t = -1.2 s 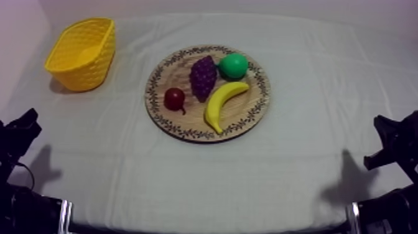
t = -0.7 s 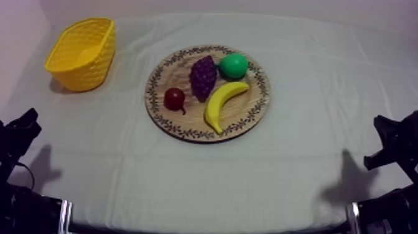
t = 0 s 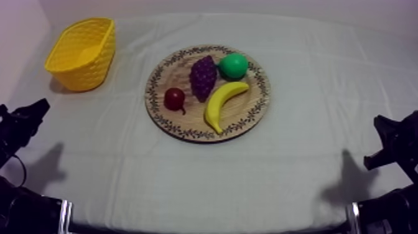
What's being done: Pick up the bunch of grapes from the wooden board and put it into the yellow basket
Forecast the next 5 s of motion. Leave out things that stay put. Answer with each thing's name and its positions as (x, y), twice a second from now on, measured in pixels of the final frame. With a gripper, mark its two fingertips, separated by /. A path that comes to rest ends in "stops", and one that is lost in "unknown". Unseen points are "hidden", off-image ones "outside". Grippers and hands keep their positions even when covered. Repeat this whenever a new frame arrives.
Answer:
purple bunch of grapes: (203, 78) (203, 78) (203, 78) (203, 78) (203, 78) (203, 78) (203, 78) (203, 78) (203, 78) (196, 74) (162, 53)
left gripper: (45, 99)/(49, 106) (56, 74)/(59, 81) (95, 57)/(99, 59) (140, 42)/(145, 39) (178, 40)/(186, 38) (178, 48)/(202, 46) (178, 60)/(218, 57) (182, 75)/(220, 72) (187, 80)/(220, 78) (185, 79)/(209, 77) (152, 59)/(175, 57)

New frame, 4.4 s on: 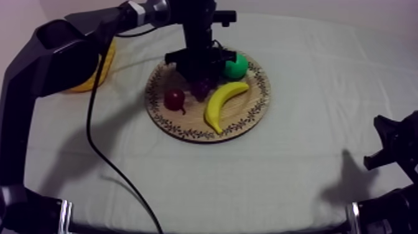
purple bunch of grapes: (202, 78) (169, 57) (135, 36) (102, 16) (67, 18) (69, 28) (82, 59) (91, 58) stops
left gripper: (191, 83)/(216, 81) (159, 63)/(182, 61) (126, 42)/(148, 41) (93, 22)/(114, 22) (56, 27)/(77, 24) (58, 38)/(82, 33) (63, 54)/(88, 46) (55, 51)/(82, 41) (47, 50)/(65, 41) (40, 60)/(51, 57) (36, 86)/(45, 92)

